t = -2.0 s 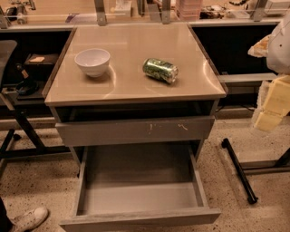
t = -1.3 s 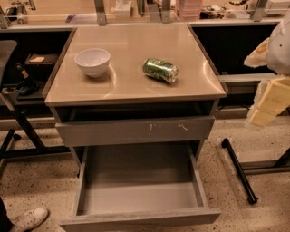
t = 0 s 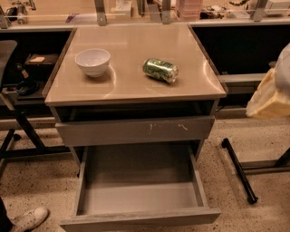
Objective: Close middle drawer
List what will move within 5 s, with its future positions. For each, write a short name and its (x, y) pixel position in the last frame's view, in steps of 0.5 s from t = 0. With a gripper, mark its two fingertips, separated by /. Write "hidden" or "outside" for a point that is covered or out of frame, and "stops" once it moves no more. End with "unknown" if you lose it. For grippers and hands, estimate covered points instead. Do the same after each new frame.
robot gripper: (248, 110)/(250, 115) (244, 159)/(246, 165) (241, 179)/(244, 185) (237, 190)/(240, 196) (222, 213)/(225, 217) (210, 228)/(213, 230) (207, 230)/(209, 230) (197, 227)/(199, 230) (191, 223)/(193, 227) (185, 219)/(188, 223) (183, 218)/(186, 222)

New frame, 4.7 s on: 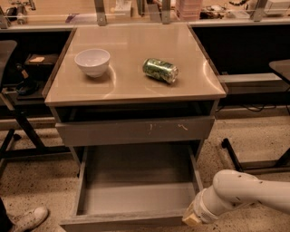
gray wooden drawer: (138, 183) (138, 183) (138, 183) (138, 182) (138, 178) (137, 172) (137, 165) stops
robot gripper: (184, 218)/(186, 222) (183, 218)/(185, 222) (183, 217)/(185, 222) (184, 215)/(182, 230) (185, 212)/(181, 230) (185, 209)/(182, 230) (186, 206)/(182, 229) (184, 213)/(185, 220) (184, 211)/(186, 215) (184, 202)/(186, 205) (185, 199)/(187, 202)

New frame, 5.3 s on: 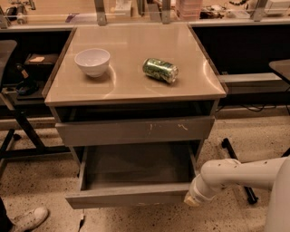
gray wooden drawer: (137, 165) (137, 163) (136, 155) (136, 155) (136, 155) (136, 155) (136, 155) (136, 154) (135, 152) (135, 152) (135, 147)
robot gripper: (185, 199)/(187, 203) (185, 194)/(186, 209) (187, 185)/(184, 221) (186, 187)/(184, 218) (185, 192)/(184, 210) (183, 189)/(184, 200) (181, 186)/(183, 190) (179, 181)/(181, 184) (179, 178)/(180, 181) (179, 177)/(180, 181) (181, 170)/(179, 190)

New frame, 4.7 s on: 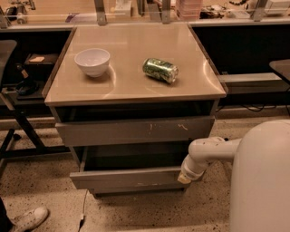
gray wooden drawer: (135, 152) (135, 144) (135, 141) stops
robot gripper: (179, 177)/(180, 181) (182, 167)/(178, 194) (182, 165)/(177, 196) (181, 169)/(178, 191) (179, 178)/(180, 183) (176, 173)/(178, 177) (174, 169)/(176, 172) (173, 166)/(175, 169) (174, 164)/(174, 173) (176, 161)/(172, 180) (178, 158)/(169, 186)

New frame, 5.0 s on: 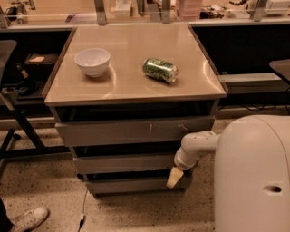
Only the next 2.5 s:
robot gripper: (178, 158)/(169, 186) (178, 158)/(170, 188) (178, 158)/(171, 191) (179, 162)/(172, 197) (182, 166)/(176, 202) (184, 166)/(178, 203)

